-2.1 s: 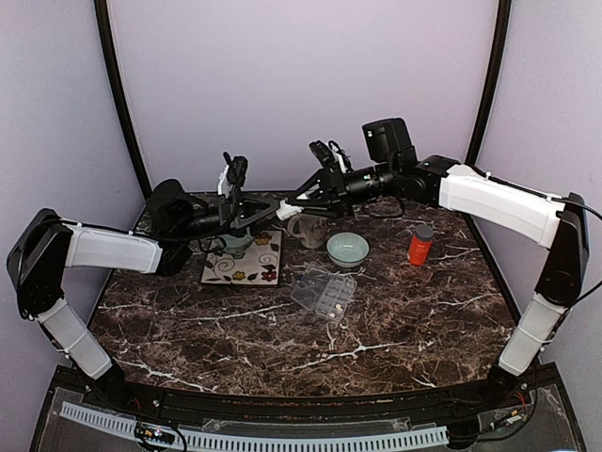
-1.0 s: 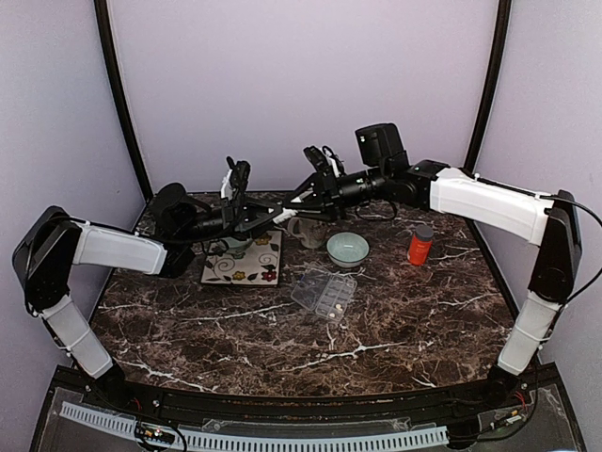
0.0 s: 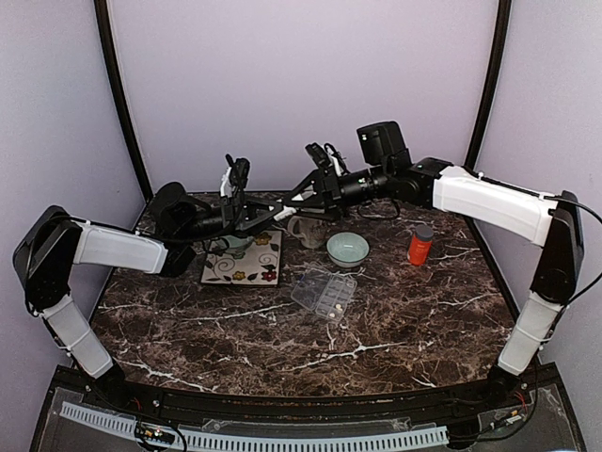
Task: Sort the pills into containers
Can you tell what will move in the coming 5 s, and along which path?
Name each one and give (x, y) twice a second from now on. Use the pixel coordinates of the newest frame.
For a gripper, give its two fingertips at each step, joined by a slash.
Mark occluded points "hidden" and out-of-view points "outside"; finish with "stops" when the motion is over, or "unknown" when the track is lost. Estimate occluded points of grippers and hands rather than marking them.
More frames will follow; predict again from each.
small white pill bottle: (282, 213) (283, 214) (284, 215) (284, 215) (284, 214) (284, 213) (285, 209) (286, 205) (288, 202) (292, 205) (298, 213)
white bottle cap: (295, 203) (296, 206) (297, 209) (298, 209) (298, 208) (298, 206) (300, 201) (301, 197) (304, 195) (307, 200) (313, 209)
robot's left gripper: (283, 211)/(280, 207) (284, 215)/(282, 212) (283, 217)/(281, 214) (284, 219)/(281, 217) (284, 222)/(281, 219) (286, 213)/(282, 207) (289, 209)/(282, 201) (289, 207)/(281, 199) (290, 208)/(283, 202) (288, 207)/(285, 204) (295, 219)/(294, 219)
robot's right gripper: (284, 203)/(293, 212) (289, 207)/(300, 216) (293, 207)/(303, 215) (293, 210)/(301, 217) (295, 212)/(299, 216) (300, 206)/(303, 206) (300, 201)/(303, 197) (299, 208)/(306, 200) (305, 208)/(313, 200) (315, 193)/(324, 195) (314, 190)/(323, 200)

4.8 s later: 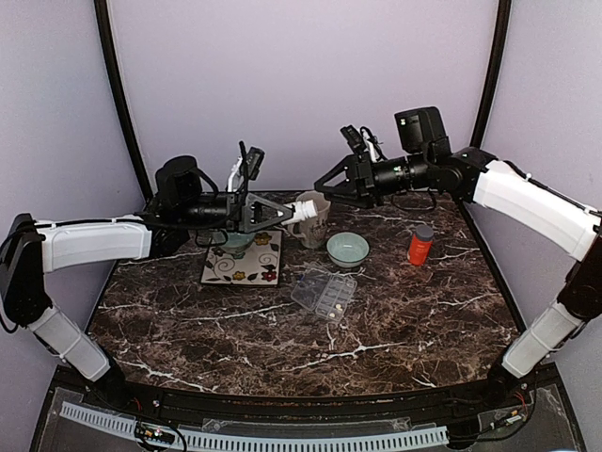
robot's left gripper: (292, 214)/(290, 214) (294, 213)/(295, 215) (295, 209)/(295, 210) stops
robot's right gripper: (316, 187)/(325, 196) (314, 194)/(323, 205) (312, 196)/(320, 207) (310, 202)/(314, 208) (313, 203)/(316, 203) (314, 200)/(317, 198) (314, 200)/(317, 197) (313, 200)/(318, 195) (313, 200)/(320, 195) (313, 197)/(320, 193) (325, 170)/(334, 179)

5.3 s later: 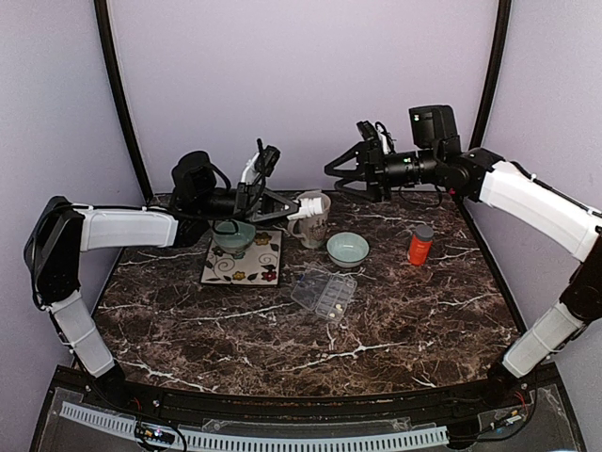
small white pill bottle: (303, 209) (305, 201) (307, 201) (307, 200) (305, 199) (303, 199) (301, 201) (299, 215) (300, 248) (305, 277) (306, 287)
white bottle cap: (318, 205) (320, 198) (322, 199) (322, 198) (320, 197) (319, 196) (329, 197) (339, 203) (357, 211) (376, 223) (387, 232)
robot's left gripper: (300, 212)/(296, 209) (303, 201)/(299, 200) (304, 204)/(301, 202) (305, 202)/(302, 201) (304, 200)/(300, 198) (302, 202)/(297, 198) (299, 203)/(292, 198) (297, 223)/(292, 219) (298, 251)/(295, 247) (299, 282)/(298, 280) (303, 293)/(303, 292)
robot's right gripper: (326, 170)/(336, 186) (323, 180)/(332, 198) (318, 186)/(326, 204) (316, 188)/(322, 204) (317, 195)/(320, 201) (319, 198)/(322, 198) (326, 202)/(330, 200) (336, 208)/(341, 206) (354, 216)/(360, 215) (371, 224)/(378, 223) (383, 231)/(391, 230)

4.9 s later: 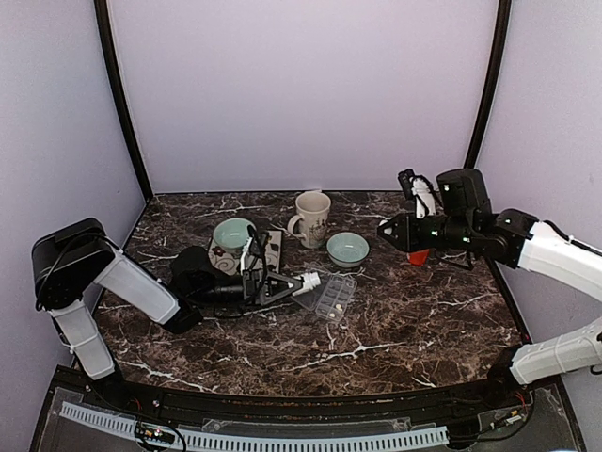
small white pill bottle: (305, 283) (308, 296) (310, 302) (310, 301) (312, 304) (310, 306) stops
white bottle cap: (386, 229) (392, 239) (393, 246) (395, 245) (397, 246) stops
robot's left gripper: (300, 285)/(300, 285) (305, 300)/(306, 300) (305, 304)/(307, 303) (306, 304)/(309, 303) (307, 307)/(311, 306) (306, 309)/(310, 308) stops
robot's right gripper: (380, 229)/(387, 229) (388, 241)/(395, 240) (389, 247)/(396, 247) (390, 246)/(397, 245) (391, 247)/(399, 246) stops

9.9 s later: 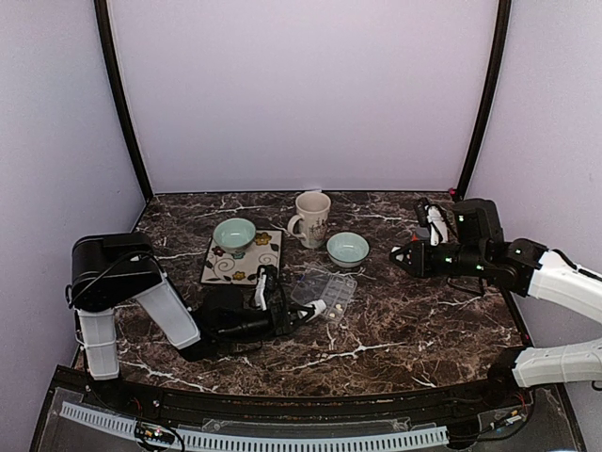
small white pill bottle: (312, 310) (305, 289) (301, 261) (302, 226) (296, 210) stops
white bottle cap: (397, 254) (374, 231) (352, 207) (337, 195) (327, 198) (320, 200) (315, 201) stops
robot's left gripper: (306, 313)/(312, 312) (305, 298)/(307, 296) (302, 265)/(299, 261) (299, 218)/(293, 213) (295, 212)/(287, 205) (294, 210)/(287, 203) (294, 213)/(287, 206) stops
robot's right gripper: (392, 256)/(399, 255) (377, 238)/(382, 238) (343, 212)/(349, 211) (329, 203)/(334, 202) (320, 204)/(325, 203) (316, 209)/(321, 207) (312, 206)/(317, 205) stops

